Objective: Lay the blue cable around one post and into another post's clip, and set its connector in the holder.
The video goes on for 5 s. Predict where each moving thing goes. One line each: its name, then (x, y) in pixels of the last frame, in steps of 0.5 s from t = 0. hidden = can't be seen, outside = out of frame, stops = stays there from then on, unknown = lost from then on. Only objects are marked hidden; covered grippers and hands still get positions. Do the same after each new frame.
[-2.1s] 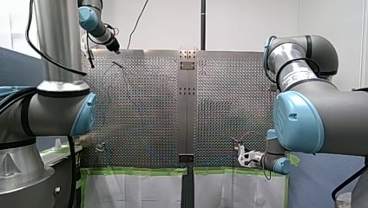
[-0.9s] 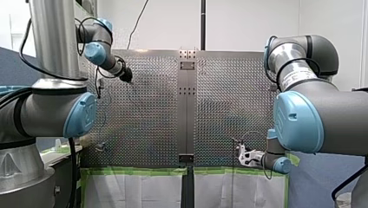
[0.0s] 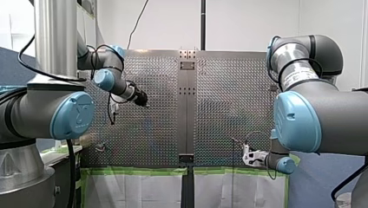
robot's left gripper: (147, 102) (156, 110) (159, 127) (168, 130) (173, 127) (177, 131) (178, 138) (179, 136) (180, 147) (183, 160) (187, 165)

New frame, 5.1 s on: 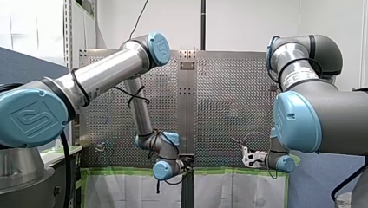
robot's left gripper: (189, 164) (193, 168) (194, 173) (194, 171) (193, 168) (191, 168) (192, 167) (192, 167) (190, 168) (194, 168) (201, 168)

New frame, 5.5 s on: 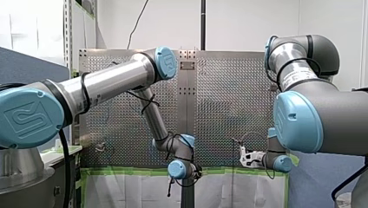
robot's left gripper: (200, 172) (194, 174) (189, 172) (187, 173) (187, 173) (191, 174) (192, 171) stops

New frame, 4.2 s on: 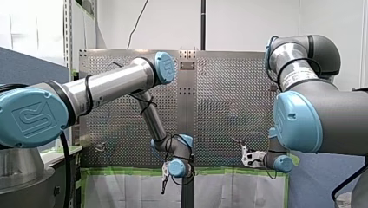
blue cable with connector: (150, 125) (150, 125) (151, 125) (154, 125) (158, 124) (162, 123) (164, 122) (165, 122) stops
robot's left gripper: (192, 171) (192, 171) (193, 172) (202, 168) (210, 159) (218, 153) (223, 152) (226, 152) (230, 149) (228, 147) (226, 146)
robot's right gripper: (244, 153) (244, 153) (246, 153) (253, 153) (259, 150) (264, 146) (269, 144) (270, 143) (269, 137) (271, 137) (273, 134)

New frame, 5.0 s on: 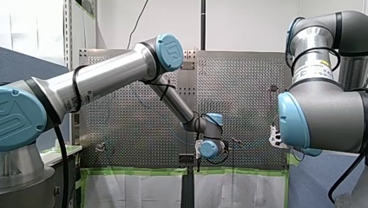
robot's left gripper: (226, 146) (224, 146) (225, 147) (223, 146) (224, 147) (220, 146) (220, 147) (220, 148) stops

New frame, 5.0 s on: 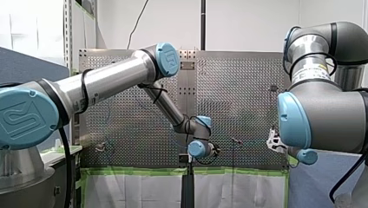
robot's left gripper: (218, 150) (217, 147) (216, 144) (214, 144) (213, 142) (210, 141) (212, 146) (210, 141) (210, 141) stops

